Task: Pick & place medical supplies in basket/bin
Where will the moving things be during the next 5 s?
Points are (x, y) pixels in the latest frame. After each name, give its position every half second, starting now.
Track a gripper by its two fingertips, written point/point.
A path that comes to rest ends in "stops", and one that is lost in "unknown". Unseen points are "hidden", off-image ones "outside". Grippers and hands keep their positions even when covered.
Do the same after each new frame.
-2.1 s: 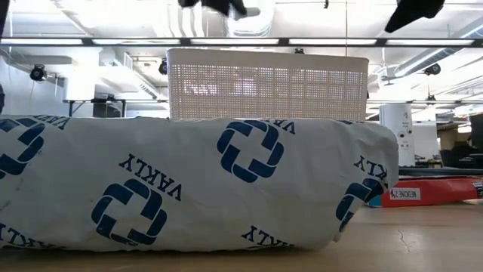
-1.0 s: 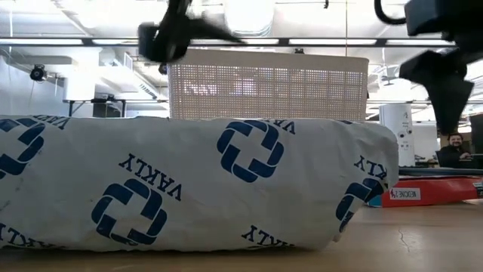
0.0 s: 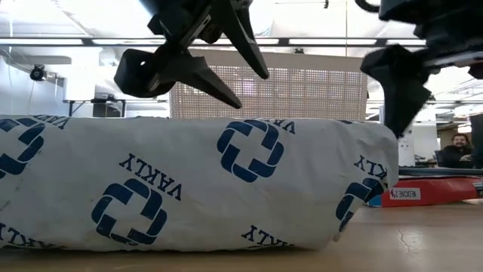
red medicine box: (430, 191) (430, 191) (430, 191) (430, 191) (424, 191) (421, 191) (405, 186) (388, 154) (366, 116) hidden hidden
robot's left gripper: (241, 103)/(264, 81) (240, 107)/(263, 86) (267, 115)/(288, 88) (266, 133)/(283, 105) (279, 143)/(298, 113) (337, 200)/(366, 168) (327, 210)/(355, 182) (327, 207)/(355, 179) (291, 106)/(312, 81) outside outside
robot's right gripper: (476, 161)/(391, 148) (442, 180)/(381, 165) (467, 156)/(419, 151) (474, 154)/outside (419, 156)/(463, 202) (412, 160)/(453, 205) (393, 165)/(414, 190) (388, 153)/(393, 161) (349, 93)/(349, 93) outside (311, 44)/(315, 47)

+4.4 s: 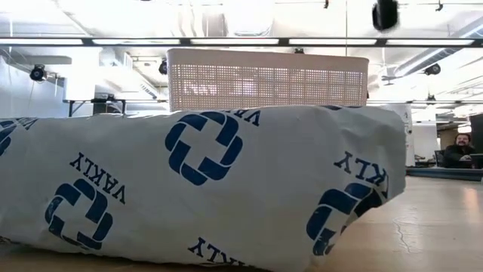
white Vakly package with blue logos: (189, 187) (189, 187) (189, 187) (189, 187) (189, 187) (189, 187) (185, 189) (166, 165) (109, 76) (180, 115) (250, 154)
robot's left gripper: outside outside outside (131, 22)/outside outside outside outside outside/(36, 238) outside outside (132, 176)/(152, 150)
robot's right gripper: outside (317, 46)/(319, 47) (291, 35)/(304, 41) (292, 12)/(300, 32) outside/(317, 17) (307, 33)/(318, 82) (251, 115)/(271, 158) (203, 133)/(224, 210) outside/(184, 41) (173, 25)/(193, 86) (273, 164)/(297, 191)

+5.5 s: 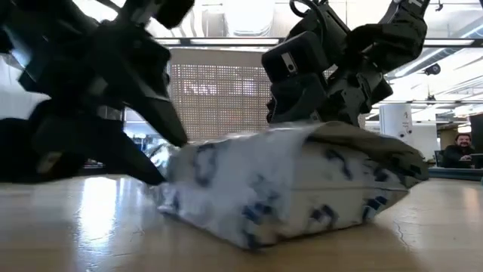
white Vakly package with blue logos: (285, 184) (278, 184) (278, 180) (272, 92) hidden (273, 102) hidden hidden hidden hidden hidden
robot's left gripper: (159, 173)/(180, 147) (173, 224)/(195, 203) (168, 231)/(189, 211) (173, 161)/(191, 141) outside outside outside outside outside outside outside
robot's right gripper: (274, 166)/(299, 207) (251, 128)/(273, 175) (260, 133)/(272, 159) (257, 74)/(257, 76) outside (278, 60)/(278, 61) (273, 56)/(283, 62) outside outside outside outside/(380, 6)

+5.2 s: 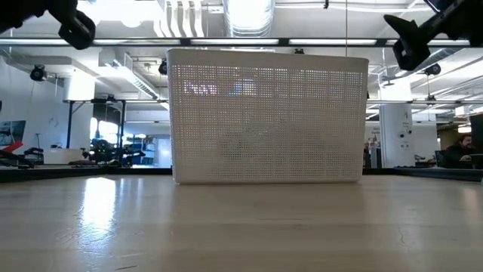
robot's left gripper: outside (89, 12)/outside (93, 74)/(78, 63) (116, 68)/(108, 59) (120, 71)/(113, 62) (120, 71)/(113, 62) (120, 71)/(113, 62) (121, 75)/(114, 66) (122, 96)/(116, 89) (121, 116)/(115, 110) (119, 130)/(113, 124)
robot's right gripper: outside/(384, 16) (423, 2)/(385, 41) (423, 2)/(385, 41) outside/(386, 36) outside/(387, 23) (410, 38)/(382, 70) stops

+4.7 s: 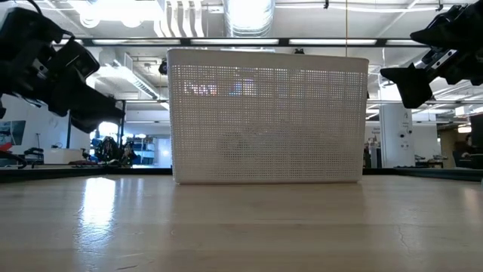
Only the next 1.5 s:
robot's left gripper: (120, 123)/(114, 117) (118, 132)/(112, 127) stops

